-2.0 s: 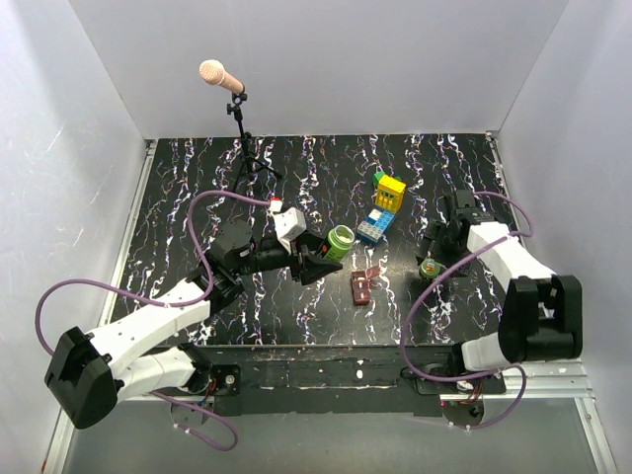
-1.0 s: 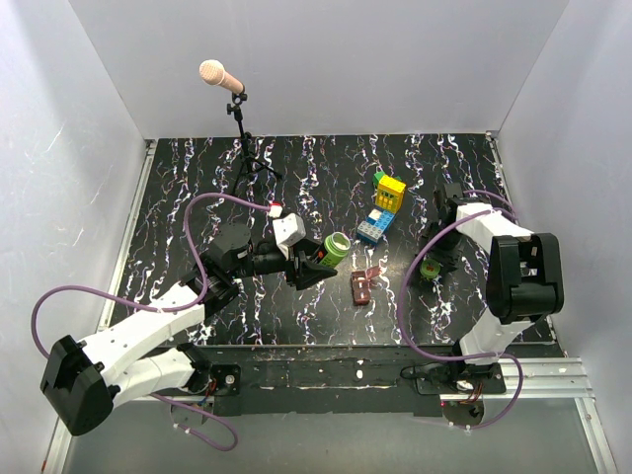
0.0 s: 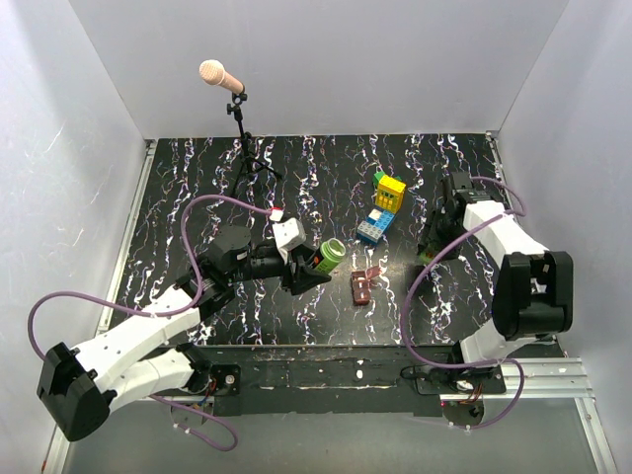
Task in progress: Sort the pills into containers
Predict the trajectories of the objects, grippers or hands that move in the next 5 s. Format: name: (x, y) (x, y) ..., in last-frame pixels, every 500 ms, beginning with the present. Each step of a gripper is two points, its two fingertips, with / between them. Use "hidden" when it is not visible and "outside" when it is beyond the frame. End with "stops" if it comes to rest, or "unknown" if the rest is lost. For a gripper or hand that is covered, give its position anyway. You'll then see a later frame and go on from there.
green pill bottle: (329, 256) (323, 259) (318, 267) (314, 274) (317, 278) (318, 281) (319, 282) (319, 280) (321, 278) (325, 270) (329, 258)
green bottle cap: (429, 254) (424, 241) (405, 239) (381, 241) (355, 258) (336, 271) (332, 273) (331, 271) (332, 269) (333, 258) (334, 245)
robot's left gripper: (325, 258)/(331, 276) (318, 261)/(324, 279) (313, 269)/(318, 287) (309, 276)/(313, 294) (310, 282)/(314, 300) (315, 287)/(317, 304) (315, 288)/(317, 305) (315, 287)/(317, 304) (317, 282)/(320, 299) (320, 277)/(323, 295) (331, 258)/(331, 278)
robot's right gripper: (420, 253)/(437, 259) (415, 237)/(432, 242) (398, 238)/(414, 241) (375, 246)/(387, 244) (351, 266)/(358, 258) (333, 281)/(339, 272) (328, 283)/(333, 273) (327, 280)/(332, 270) (323, 270)/(335, 253) (339, 249)/(355, 232) (344, 258)/(349, 231)

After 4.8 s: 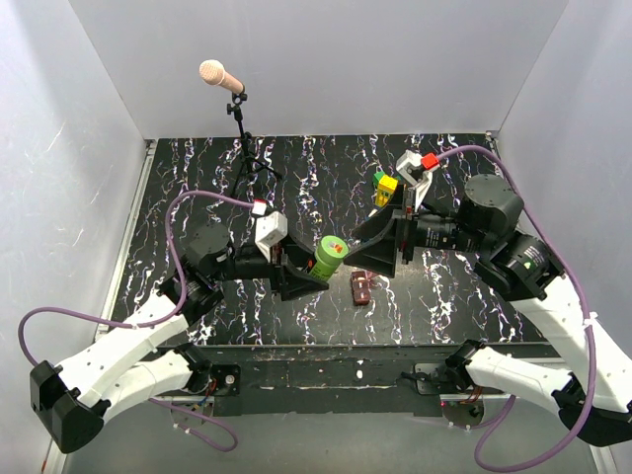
green pill bottle: (327, 261) (332, 253) (335, 249) (335, 248) (338, 246) (337, 260) (336, 275) (336, 276) (336, 274) (338, 269) (340, 254)
green bottle cap: (333, 248) (337, 240) (340, 236) (340, 234) (344, 232) (344, 247) (344, 263) (344, 265) (344, 262) (346, 256) (346, 241)
robot's left gripper: (327, 265)/(329, 284) (337, 256)/(336, 276) (342, 253)/(340, 273) (342, 252)/(340, 272) (346, 250)/(343, 270) (345, 264)/(338, 284) (345, 279)/(335, 300) (347, 280)/(335, 302) (348, 279)/(337, 301) (350, 274)/(339, 296) (349, 259)/(345, 281)
robot's right gripper: (344, 257)/(351, 232) (344, 259)/(345, 228) (340, 249)/(342, 219) (339, 246)/(343, 219) (337, 245)/(340, 219) (349, 266)/(347, 226) (355, 286)/(338, 240) (355, 285)/(337, 239) (351, 281)/(335, 245) (350, 275)/(339, 248) (346, 259)/(342, 234)

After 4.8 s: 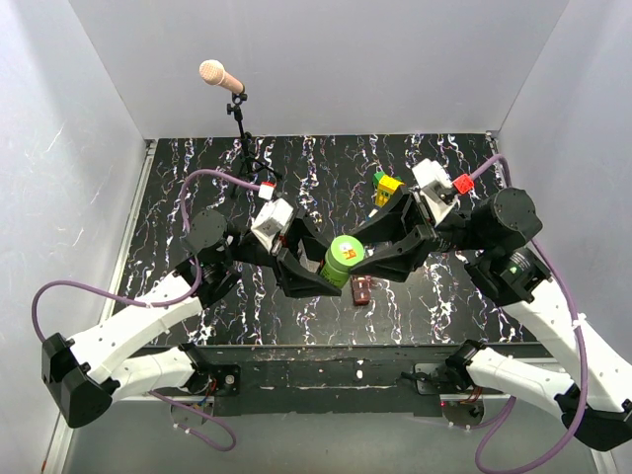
green pill bottle: (340, 264) (341, 234) (342, 215) (338, 213) (332, 226) (332, 260) (338, 270) (343, 269) (343, 267) (343, 263) (343, 247)
green bottle cap: (347, 251) (345, 221) (344, 203) (340, 200) (334, 212) (336, 247) (343, 256) (349, 255) (349, 253) (347, 249) (347, 234)
robot's left gripper: (351, 267)/(343, 289) (347, 240)/(349, 260) (344, 220)/(353, 237) (340, 217)/(350, 234) (334, 230)/(341, 248) (340, 266)/(337, 288) (350, 276)/(342, 297) (354, 274)/(345, 295) (355, 272)/(346, 294) (355, 271)/(347, 292) (351, 259)/(349, 279)
robot's right gripper: (348, 266)/(341, 241) (340, 236)/(343, 216) (337, 212)/(347, 198) (335, 226)/(350, 207) (347, 240)/(361, 212) (362, 265)/(356, 224) (361, 273)/(344, 233) (357, 274)/(339, 237) (354, 272)/(339, 242) (349, 266)/(339, 243) (346, 256)/(343, 235)

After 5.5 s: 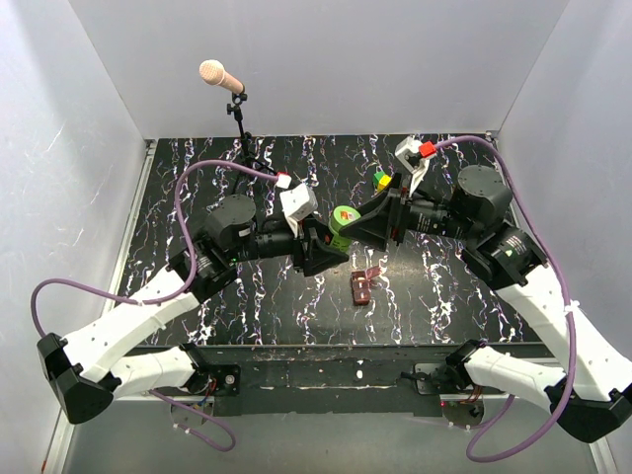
green pill bottle: (343, 229) (346, 219) (345, 211) (336, 233) (334, 261) (337, 272) (339, 274) (340, 271) (339, 246) (339, 222) (337, 208)
green bottle cap: (346, 217) (348, 207) (346, 200) (338, 220) (337, 247) (341, 257) (343, 259) (344, 256) (343, 233) (341, 210) (336, 197)
robot's left gripper: (341, 235)/(348, 253) (342, 226)/(352, 241) (340, 219)/(351, 234) (334, 232)/(343, 249) (343, 267)/(340, 289) (350, 278)/(341, 299) (352, 278)/(343, 299) (352, 277)/(344, 298) (344, 253)/(346, 273) (337, 227)/(348, 243) (335, 215)/(349, 228)
robot's right gripper: (340, 230)/(346, 216) (340, 217)/(352, 209) (335, 222)/(355, 210) (354, 238)/(370, 215) (361, 282)/(354, 244) (352, 279)/(338, 243) (346, 270)/(336, 249) (346, 271)/(338, 249) (337, 248)/(337, 230) (333, 218)/(343, 206) (331, 204)/(346, 196)

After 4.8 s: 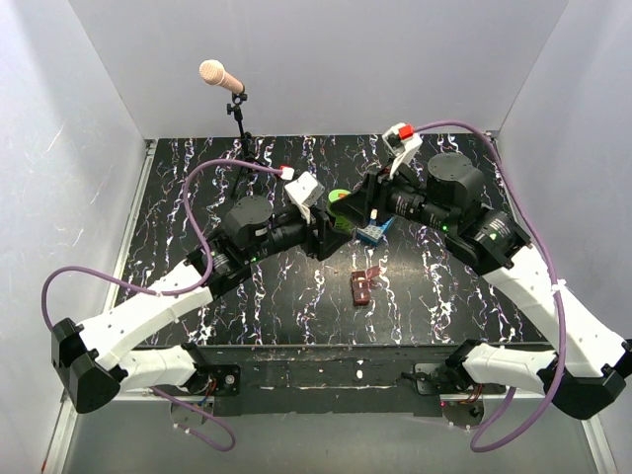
green pill bottle: (342, 211) (327, 203) (319, 205) (332, 253) (336, 274) (338, 274) (340, 271) (341, 257) (341, 238) (346, 218) (345, 210)
green bottle cap: (341, 199) (327, 191) (318, 193) (334, 240) (339, 260) (342, 261) (344, 258) (344, 244) (343, 226) (347, 207) (345, 199)
robot's left gripper: (337, 217)/(350, 231) (335, 214)/(349, 226) (317, 211)/(332, 222) (338, 258)/(339, 280) (348, 277)/(341, 299) (351, 277)/(344, 299) (353, 274)/(346, 296) (353, 265)/(350, 286) (343, 242)/(349, 260) (344, 224)/(355, 239) (342, 219)/(354, 232)
robot's right gripper: (332, 206)/(346, 197) (330, 204)/(347, 195) (346, 234)/(364, 215) (351, 268)/(354, 235) (355, 283)/(343, 244) (349, 279)/(334, 246) (345, 276)/(333, 249) (341, 264)/(336, 242) (335, 240)/(339, 222) (336, 217)/(348, 205) (334, 209)/(349, 201)

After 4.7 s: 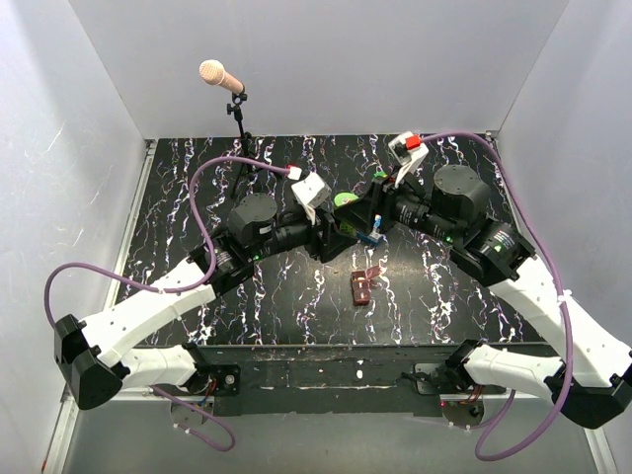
green pill bottle: (347, 214) (344, 206) (337, 226) (338, 251) (342, 265) (344, 262) (342, 247) (341, 221) (344, 209) (329, 201) (317, 210)
green bottle cap: (347, 202) (344, 196) (338, 214) (340, 237) (345, 251) (346, 248) (344, 233) (342, 209) (343, 198) (328, 190) (317, 198)
robot's left gripper: (343, 220)/(355, 234) (340, 214)/(353, 227) (329, 215)/(341, 231) (346, 260)/(343, 283) (357, 268)/(350, 290) (357, 269)/(350, 291) (352, 250)/(353, 270) (339, 227)/(349, 243) (339, 215)/(353, 228) (338, 215)/(352, 228) (311, 216)/(325, 229)
robot's right gripper: (335, 211)/(349, 202) (336, 218)/(358, 205) (357, 243)/(376, 217) (352, 273)/(353, 235) (345, 277)/(337, 240) (340, 266)/(335, 243) (335, 246)/(339, 226) (330, 218)/(341, 205) (332, 203)/(347, 195) (333, 203)/(348, 195) (354, 234)/(373, 212)

